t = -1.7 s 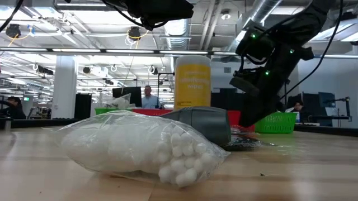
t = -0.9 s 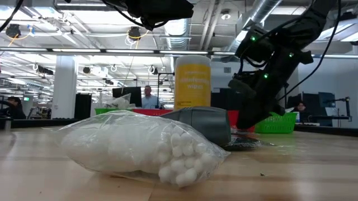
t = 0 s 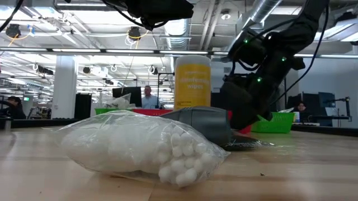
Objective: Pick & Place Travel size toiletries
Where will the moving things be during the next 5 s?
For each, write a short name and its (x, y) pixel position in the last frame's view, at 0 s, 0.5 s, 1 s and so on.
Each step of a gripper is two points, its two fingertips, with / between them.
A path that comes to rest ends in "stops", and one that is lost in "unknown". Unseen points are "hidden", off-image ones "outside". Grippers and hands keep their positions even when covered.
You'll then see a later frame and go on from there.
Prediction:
small clear bag of grey items: (235, 133) (241, 116) (246, 98) (255, 98) (265, 98) (274, 98) (272, 103) (271, 113) hidden hidden hidden
robot's left gripper: (192, 13)/(193, 10) (192, 14)/(193, 10) (192, 13)/(193, 10) (192, 14)/(193, 10) (192, 14)/(193, 10) (192, 13)/(193, 10) (192, 13)/(193, 10) (192, 13)/(193, 10) (192, 15)/(192, 11) (187, 23)/(187, 18) (186, 22)/(186, 17)
robot's right gripper: (227, 134)/(227, 134) (229, 107)/(229, 107) (249, 81)/(249, 81) (269, 77)/(269, 77) (274, 78)/(274, 78) (277, 84)/(277, 84) (274, 93)/(274, 93) (273, 94)/(275, 94) (265, 92)/(269, 93) (253, 76)/(255, 80) (239, 89)/(239, 94)

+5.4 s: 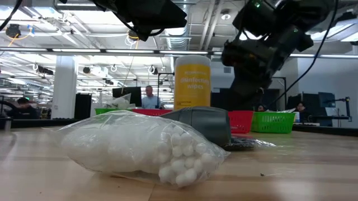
clear bag with dark oval item: hidden hidden hidden hidden hidden hidden (183, 119) (212, 101) (237, 94) (255, 93) (263, 95)
robot's right gripper: (223, 107)/(224, 111) (207, 121)/(209, 124) (197, 122)/(198, 124) (195, 121)/(196, 122) (190, 129)/(192, 131) (189, 128)/(189, 128) (191, 103)/(191, 103) (219, 72)/(219, 72) (242, 66)/(242, 66) (258, 66)/(258, 66) (267, 71)/(267, 71)

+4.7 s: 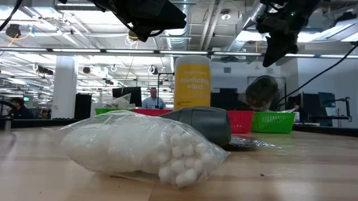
clear bag with dark oval item: (262, 92) (263, 97) (265, 101) (269, 108) (273, 111) stops
robot's right gripper: (263, 67)/(263, 67) (269, 74)/(269, 74) (270, 82)/(270, 82) (269, 94)/(269, 94) (271, 98)/(275, 98) (271, 90)/(275, 90) (269, 84)/(273, 86) (262, 75)/(262, 78) (263, 65)/(260, 71) (249, 74)/(245, 78) (223, 109)/(221, 110)

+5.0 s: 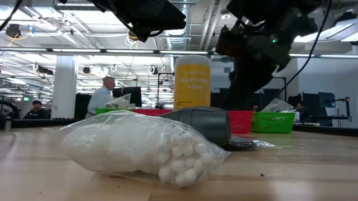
thin pinkish packet: hidden hidden hidden hidden hidden hidden (212, 101) (224, 101) (231, 103) (235, 107) hidden
robot's right gripper: (223, 109)/(221, 110) (211, 113)/(211, 113) (196, 123)/(197, 122) (196, 132)/(197, 131) (196, 141)/(197, 138) (203, 136)/(203, 135) (214, 105)/(215, 105) (228, 98)/(229, 97) (233, 102)/(234, 102) (233, 103)/(235, 102) (230, 101)/(233, 100)

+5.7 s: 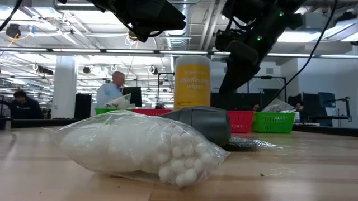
flat red and white pack: hidden hidden hidden hidden hidden hidden hidden (207, 102) (217, 102) (227, 102) (231, 104)
robot's right gripper: (218, 94)/(220, 95) (212, 106)/(212, 106) (203, 124)/(205, 124) (201, 123)/(202, 124) (202, 141)/(203, 140) (202, 142)/(203, 141) (203, 137)/(203, 137) (211, 113)/(211, 113) (225, 98)/(225, 98) (233, 102)/(234, 102) (235, 104)/(237, 104)

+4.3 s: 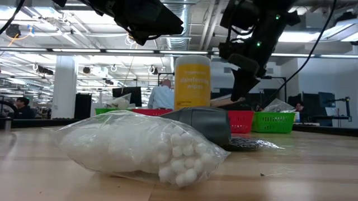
clear bag of thin black items: (242, 144) (242, 144) (242, 144) (242, 144) (242, 144) (242, 144) (242, 144) (242, 144) (242, 144) (242, 144) (232, 142)
robot's right gripper: (231, 100)/(232, 100) (234, 104)/(235, 103) (236, 105)/(238, 104) (235, 105)/(238, 104) (232, 104)/(235, 104) (221, 90)/(222, 92) (215, 93)/(213, 96) (209, 122)/(207, 123) (200, 125)/(198, 126) (196, 144)/(194, 143) (201, 149)/(201, 149)

